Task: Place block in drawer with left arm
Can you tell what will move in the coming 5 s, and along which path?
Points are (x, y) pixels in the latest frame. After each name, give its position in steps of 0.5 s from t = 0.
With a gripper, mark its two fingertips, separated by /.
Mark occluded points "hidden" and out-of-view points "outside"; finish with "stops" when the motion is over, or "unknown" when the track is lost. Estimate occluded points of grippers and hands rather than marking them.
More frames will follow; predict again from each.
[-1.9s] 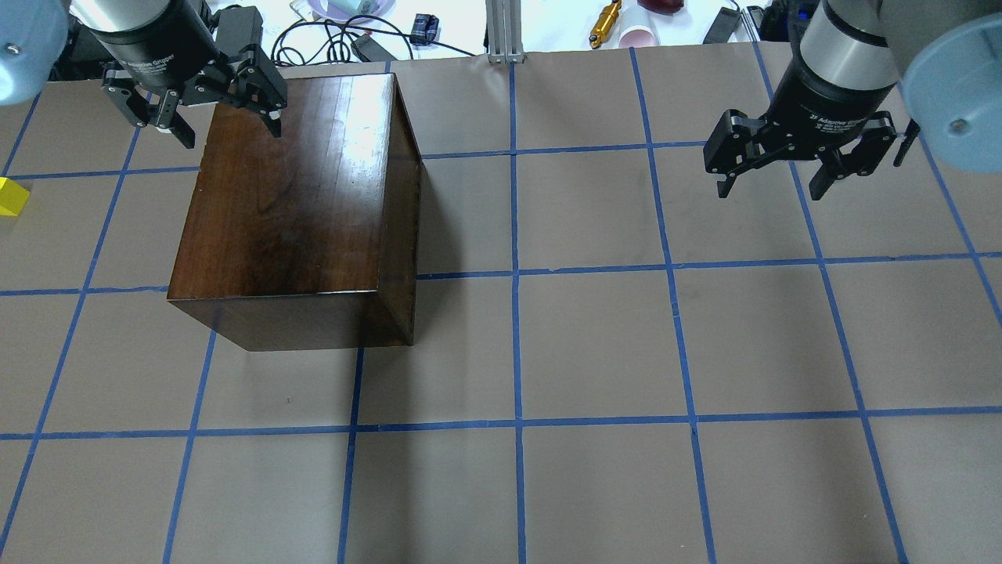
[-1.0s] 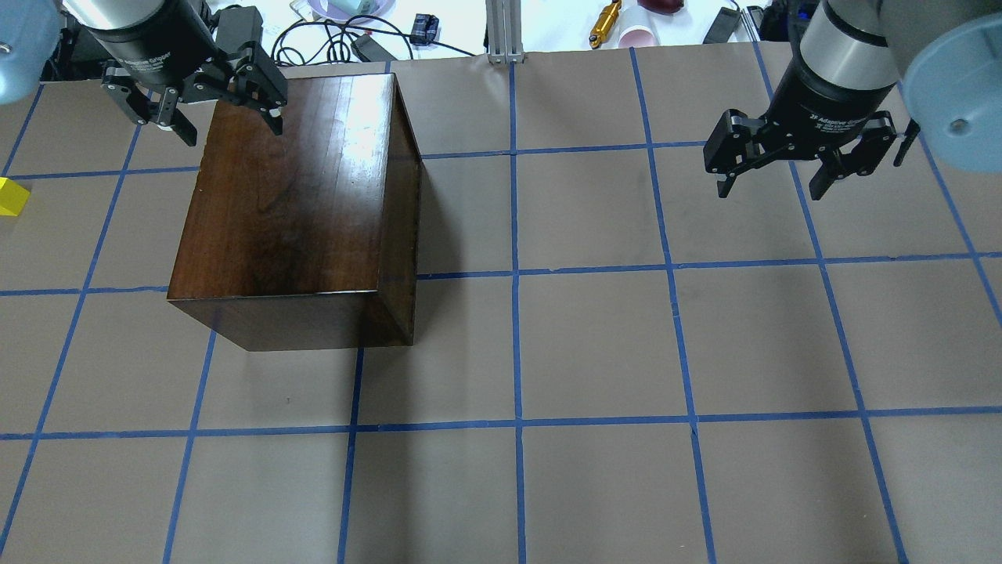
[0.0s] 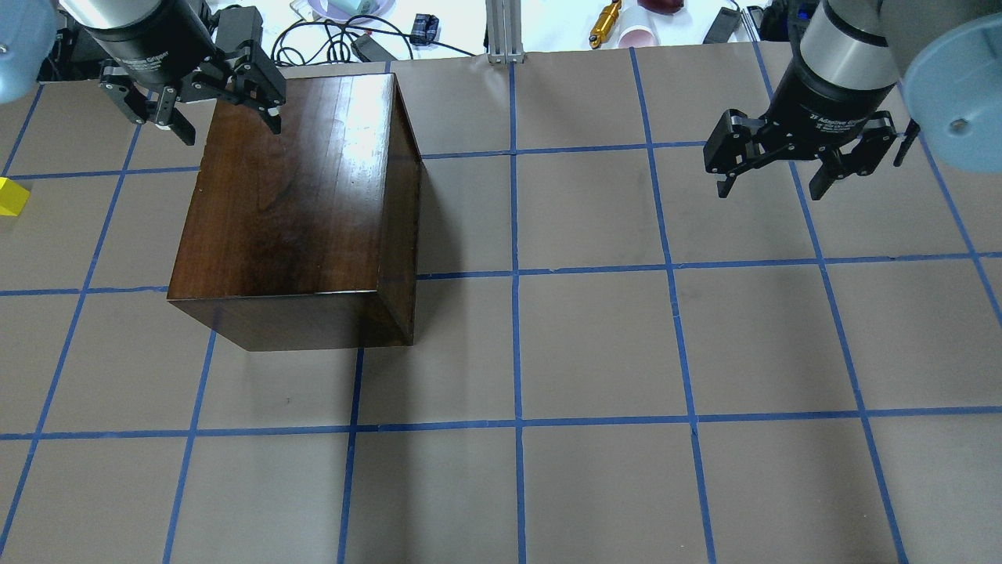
robot's left gripper: (196, 138)/(276, 128) (162, 121)/(241, 110) (98, 128)/(167, 123) (98, 151)/(155, 151) (121, 175)/(166, 173) (155, 192)/(194, 187) (170, 203)/(206, 196) (175, 205)/(210, 198) (178, 208)/(214, 201) (174, 208)/(207, 202) (158, 211)/(192, 204)

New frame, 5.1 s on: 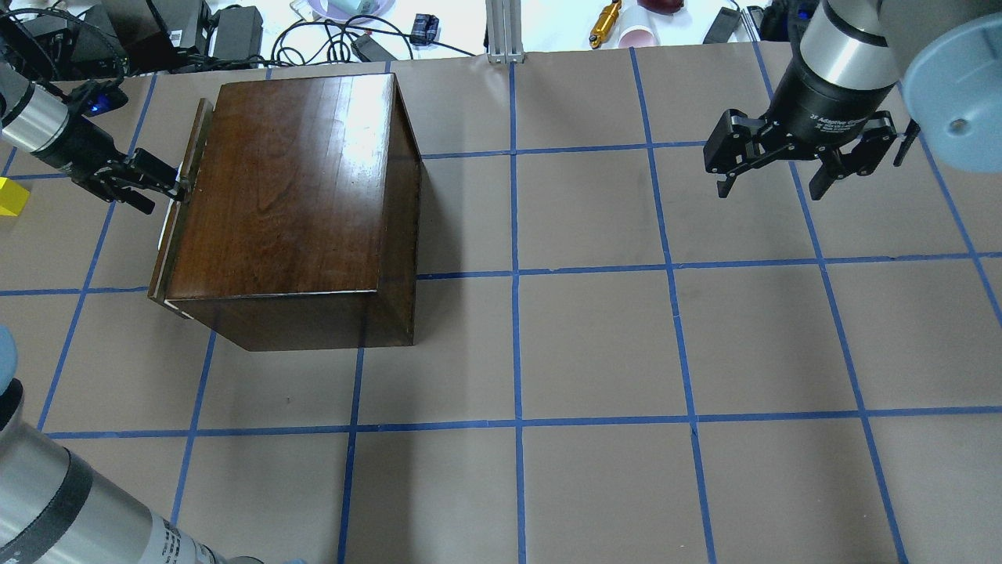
wooden drawer: (266, 204) (254, 206) (242, 208) (232, 208) (224, 210) (217, 210) (210, 211) (204, 211) stops
robot's left gripper: (155, 212)/(190, 205) (141, 215)/(178, 209) (125, 216)/(163, 210) (115, 218)/(154, 213) (104, 220)/(144, 214) (94, 223)/(135, 218) (87, 224)/(128, 219) (78, 226)/(120, 221) (72, 225)/(115, 221) (68, 223)/(112, 219) (27, 216)/(75, 212)

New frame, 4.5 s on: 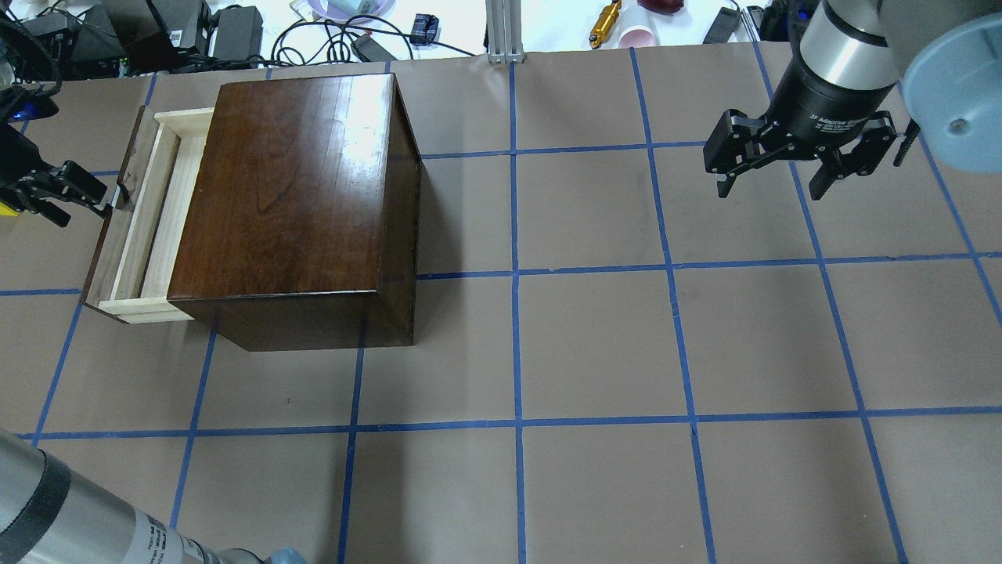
yellow block: (9, 197) (9, 197) (9, 197) (9, 197) (9, 197) (9, 197) (9, 197) (9, 197) (8, 195) (3, 190) (2, 176)
robot's left gripper: (68, 223)/(112, 218) (26, 216)/(74, 212) outside/(25, 189) outside/(9, 168) outside/(2, 171) outside outside/(5, 198) outside/(12, 200) outside/(6, 200) outside outside

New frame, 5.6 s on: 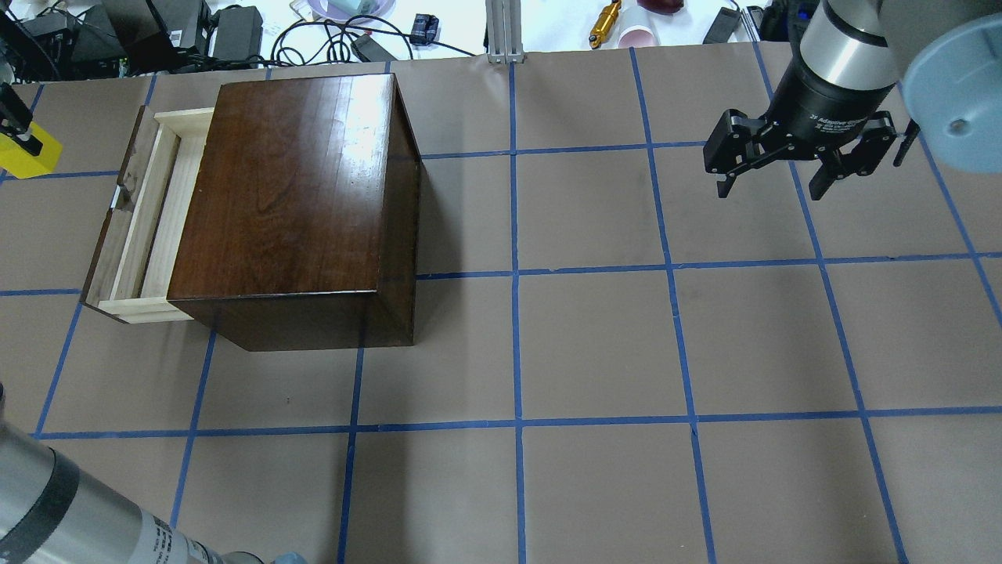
yellow block: (30, 152) (73, 167) (116, 181) (159, 196) (167, 202) stops
robot's left gripper: (1, 153)/(38, 150) (77, 153)/(116, 148) (125, 177)/(162, 174) (138, 199)/(173, 198) (152, 208)/(186, 207) (149, 208)/(192, 206) (115, 188)/(177, 186) (70, 184)/(143, 180) (121, 182)/(200, 174) (200, 179)/(281, 171) (211, 175)/(292, 168)

